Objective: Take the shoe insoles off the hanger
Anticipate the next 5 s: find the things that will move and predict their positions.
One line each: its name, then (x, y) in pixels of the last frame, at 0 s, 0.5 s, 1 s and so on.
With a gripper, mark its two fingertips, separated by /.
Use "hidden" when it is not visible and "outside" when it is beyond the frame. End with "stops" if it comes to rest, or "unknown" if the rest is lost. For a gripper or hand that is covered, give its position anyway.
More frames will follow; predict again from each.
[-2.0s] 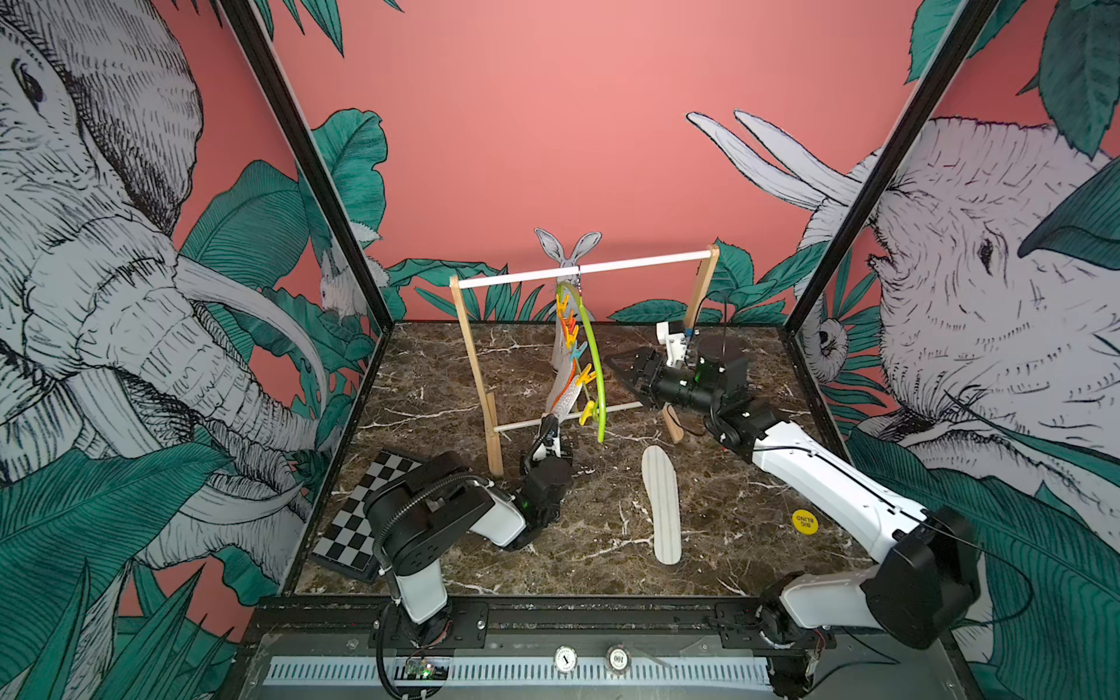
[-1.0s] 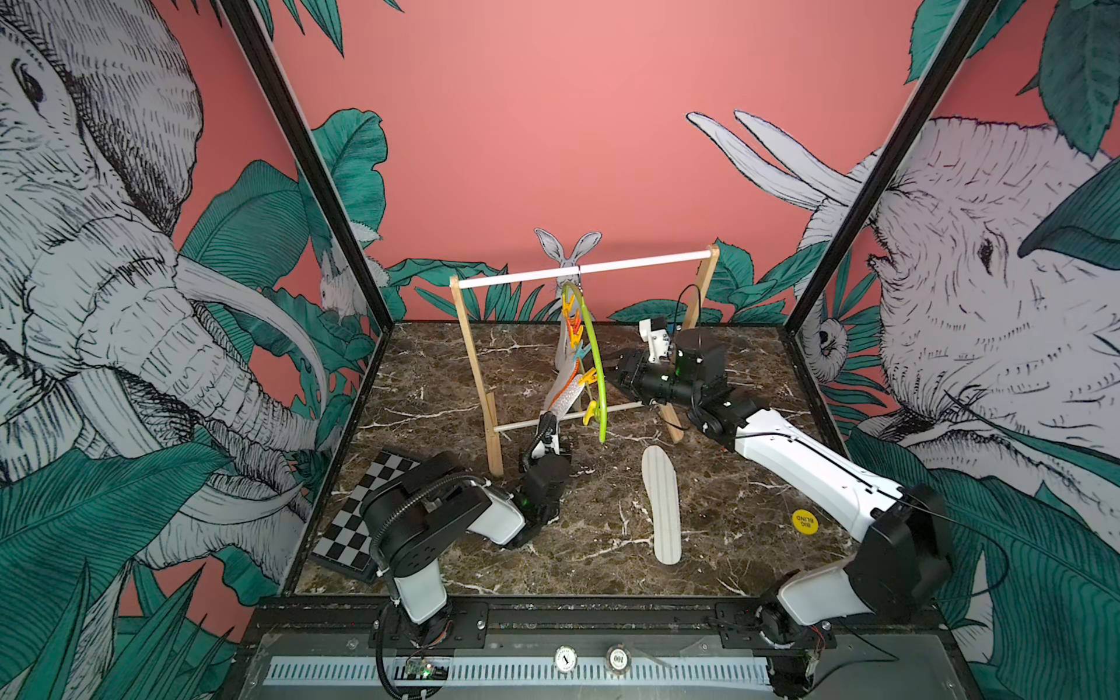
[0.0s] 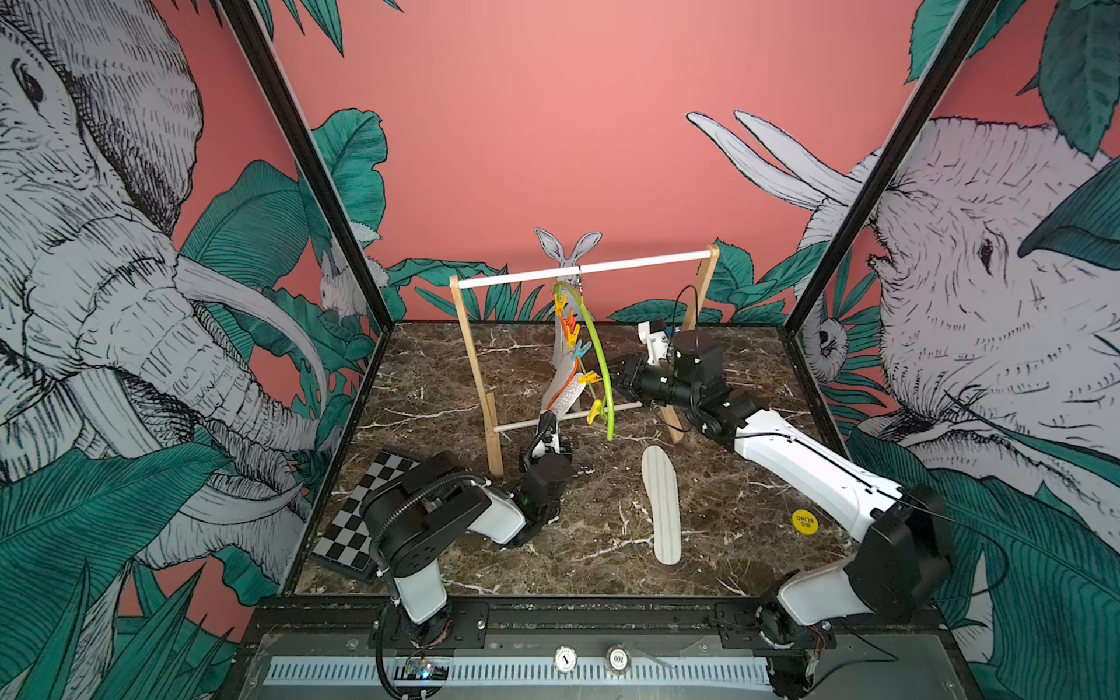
blue-grey insole: (567, 395) (566, 396) (561, 400) (555, 408) (558, 418) (561, 428) (554, 440) (547, 446) (558, 428) (592, 399) (629, 373)
robot's left gripper: (546, 426)/(547, 426) (543, 429)/(545, 429) (542, 432)/(544, 432) (540, 442)/(542, 442) (550, 445)/(551, 445) (554, 453)/(555, 453) (547, 463)/(549, 464) (539, 477)/(541, 477) (545, 460)/(547, 461) (591, 429)/(592, 431) (621, 416)/(622, 417)
robot's right gripper: (594, 367)/(598, 372) (594, 368)/(598, 372) (591, 366)/(600, 375) (590, 363)/(606, 379) (598, 375)/(616, 387) (619, 385)/(637, 396) (628, 404)/(644, 414) (625, 415)/(639, 425) (627, 411)/(641, 418) (647, 388)/(655, 383) (661, 376)/(662, 366)

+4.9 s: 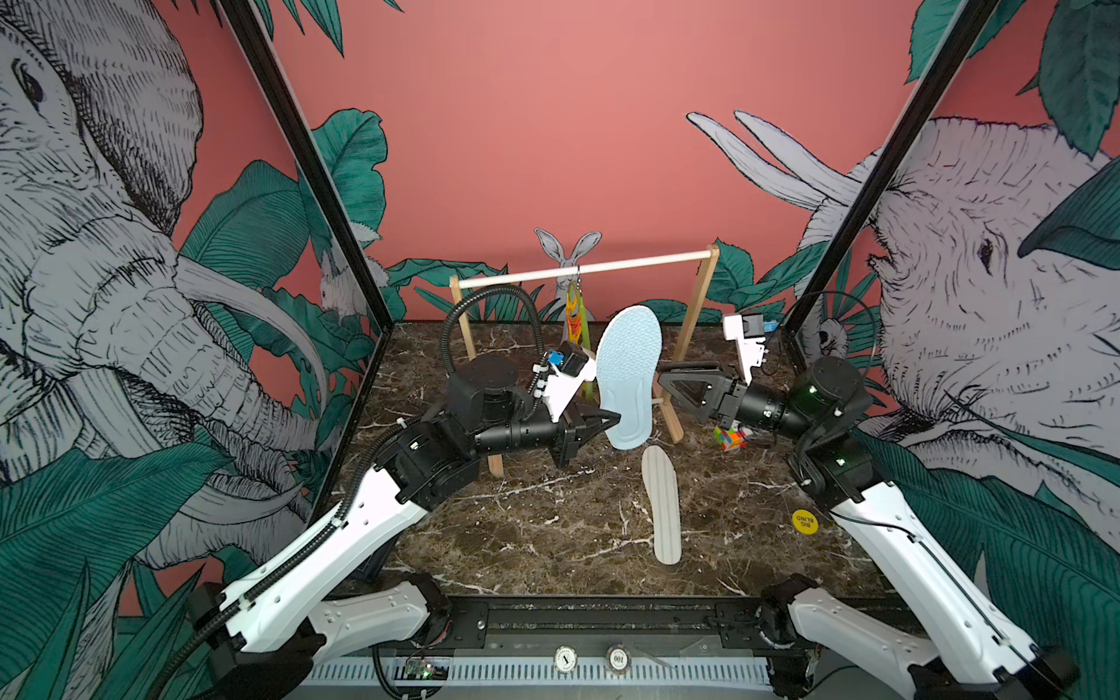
blue-grey insole: (628, 374) (633, 369) (638, 364) (641, 370) (644, 395) (646, 420) (627, 455) (623, 474) (624, 482) (625, 489) (625, 493)
robot's left gripper: (618, 417)/(619, 418) (628, 411)/(629, 413) (632, 413)/(633, 415) (617, 391)/(637, 416) (542, 371)/(585, 407) (480, 409)/(531, 419) (476, 441)/(525, 444) (483, 445)/(530, 447) stops
robot's right gripper: (660, 376)/(661, 368) (656, 373)/(656, 366) (651, 370)/(651, 368) (650, 365)/(650, 364) (660, 369)/(660, 369) (656, 419)/(657, 420) (637, 452)/(638, 453) (633, 470)/(634, 471) (634, 481)/(635, 482) stops

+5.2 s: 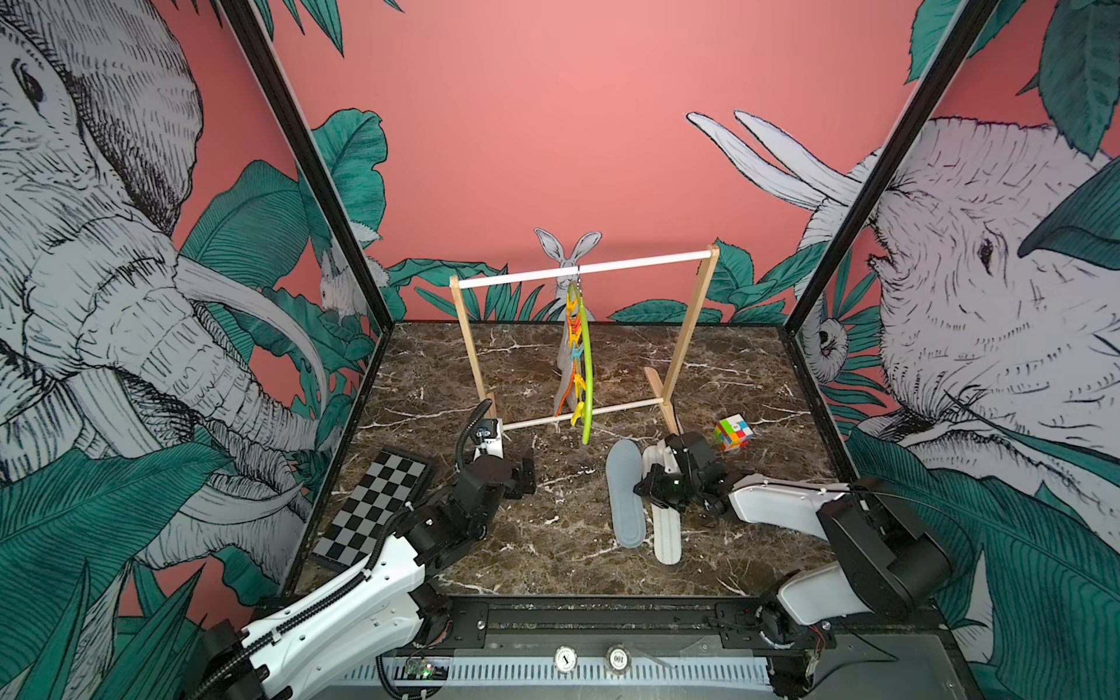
robot's left gripper: (487, 450)/(532, 452) (487, 451)/(532, 452) (486, 450)/(532, 452) (486, 450)/(532, 452) (493, 444)/(539, 449) (510, 439)/(553, 451) (530, 430)/(568, 449) (541, 412)/(571, 424) (540, 407)/(566, 415) (547, 403)/(566, 409) (554, 405)/(559, 407)
robot's right gripper: (634, 490)/(636, 491) (632, 489)/(639, 493) (632, 488)/(642, 494) (634, 481)/(645, 487) (636, 472)/(652, 478) (632, 452)/(652, 459) stops

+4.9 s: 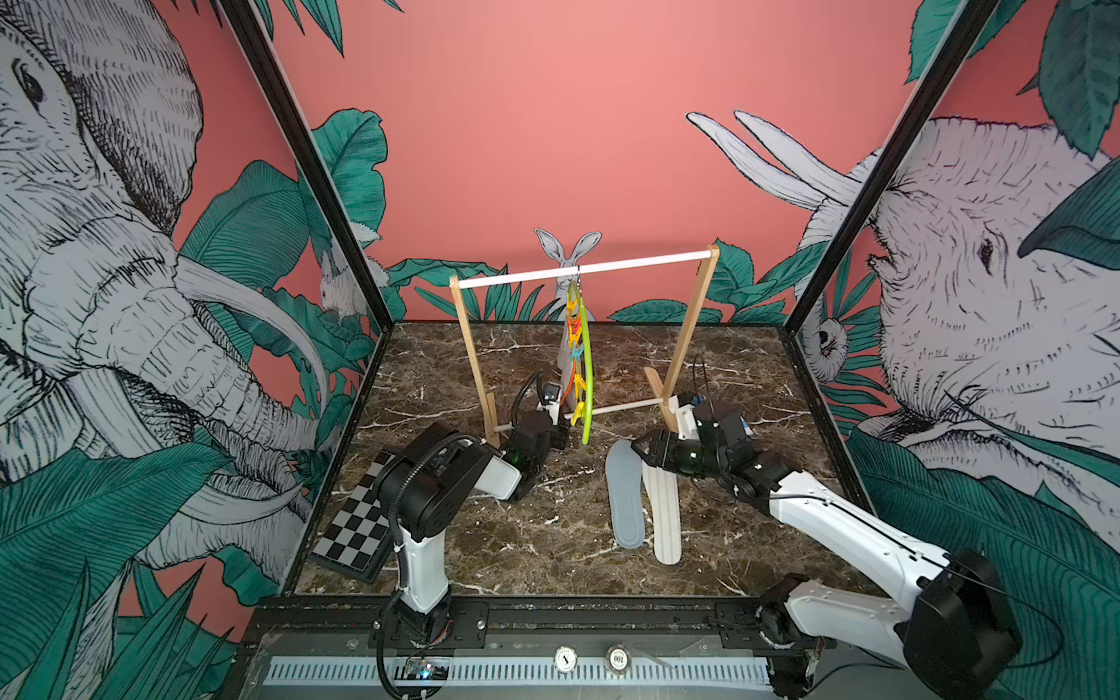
green hanger with clips: (583, 355) (600, 357) (605, 355) stops
robot's left gripper: (553, 405)/(561, 408) (548, 401)/(550, 401) stops
robot's right gripper: (633, 444)/(652, 451) (631, 442)/(650, 449) (632, 430)/(649, 440) (637, 402)/(652, 415) (640, 370)/(652, 389) (628, 342)/(635, 362) (613, 341)/(619, 357) (608, 341)/(613, 354) stops

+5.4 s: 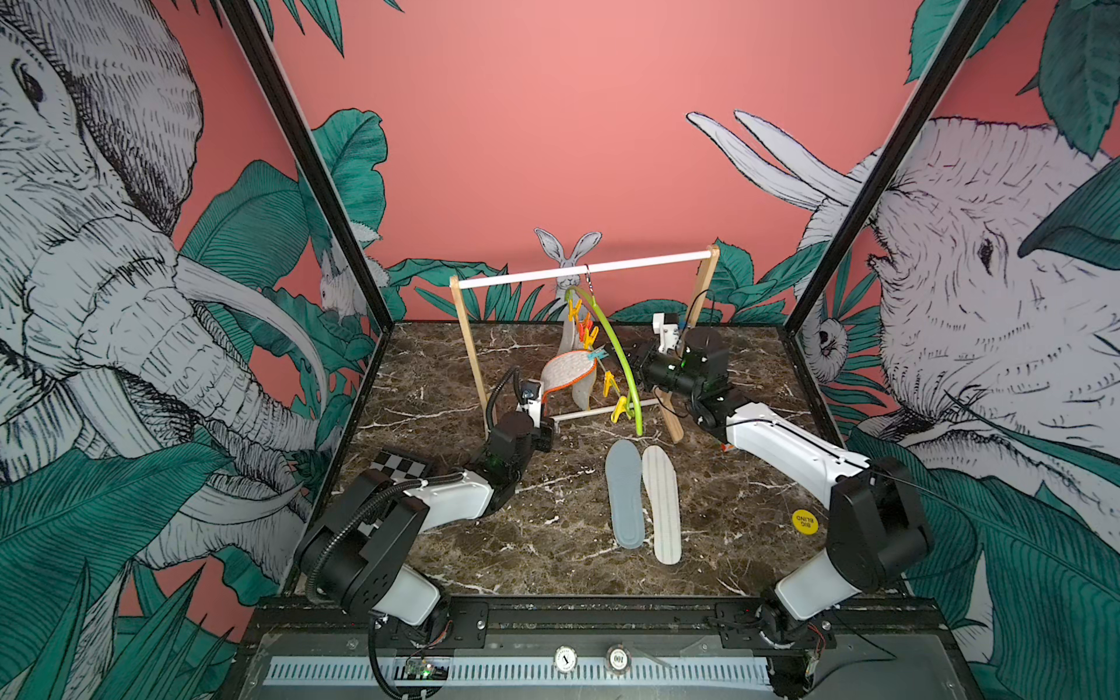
orange and grey insole: (567, 371) (566, 381) (564, 388) (561, 391) (560, 392) (558, 393) (561, 403) (563, 415) (568, 432) (573, 443) (577, 444)
robot's left gripper: (541, 406)/(543, 406) (537, 411)/(538, 412) (535, 416)/(536, 416) (532, 418)/(534, 419) (532, 418)/(533, 418) (530, 420)/(532, 420) (531, 426)/(532, 426) (535, 443)/(537, 443) (552, 464)/(553, 464) (568, 477)/(569, 477) (574, 485)/(575, 486)
robot's right gripper: (605, 346)/(607, 352) (604, 347)/(606, 353) (604, 348)/(606, 353) (600, 350)/(603, 355) (598, 350)/(603, 359) (597, 345)/(608, 362) (618, 351)/(630, 369) (637, 377)/(652, 391) (634, 410)/(646, 419) (613, 429)/(621, 433) (588, 439)/(593, 442)

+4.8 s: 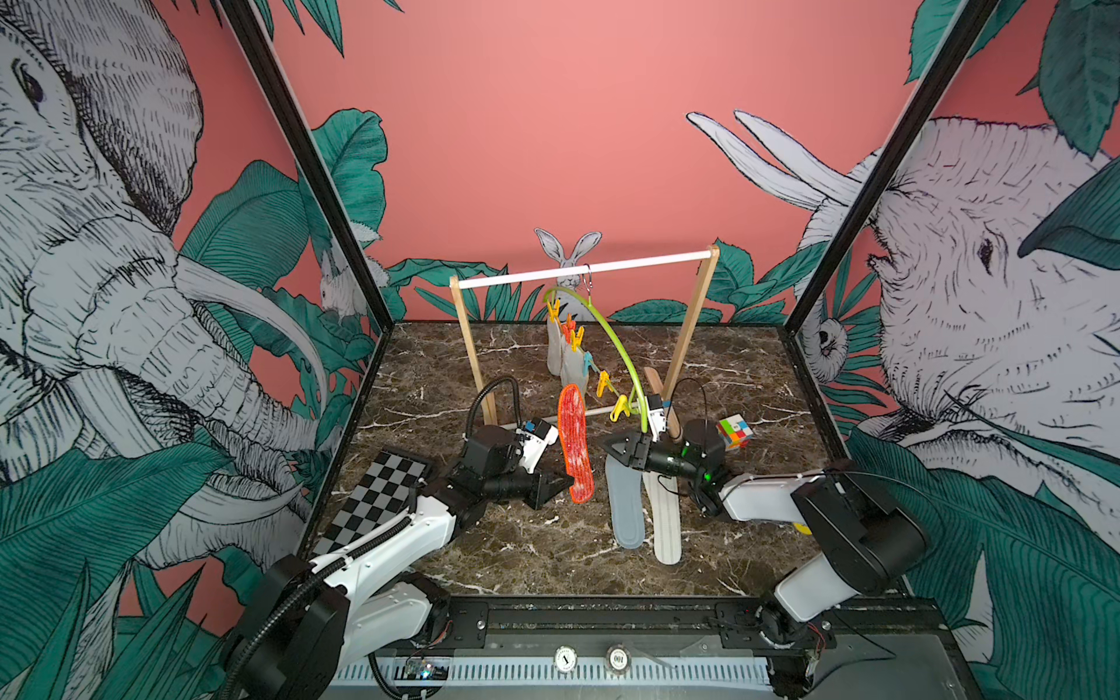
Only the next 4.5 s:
orange and grey insole: (576, 443) (579, 446) (578, 444) (579, 444) (582, 456) (586, 476) (586, 478) (581, 486) (583, 491) (588, 499)
robot's left gripper: (572, 482)/(573, 482) (576, 486)/(577, 486) (576, 486)/(577, 487) (556, 472)/(577, 481) (511, 466)/(543, 472) (492, 460)/(534, 464) stops
robot's right gripper: (596, 441)/(604, 445) (582, 440)/(587, 442) (583, 444)/(583, 444) (587, 435)/(587, 436) (602, 460)/(602, 460) (600, 475)/(600, 475) (600, 476)/(601, 477) (593, 485)/(594, 486) (599, 491)/(600, 492) (600, 495)/(601, 496)

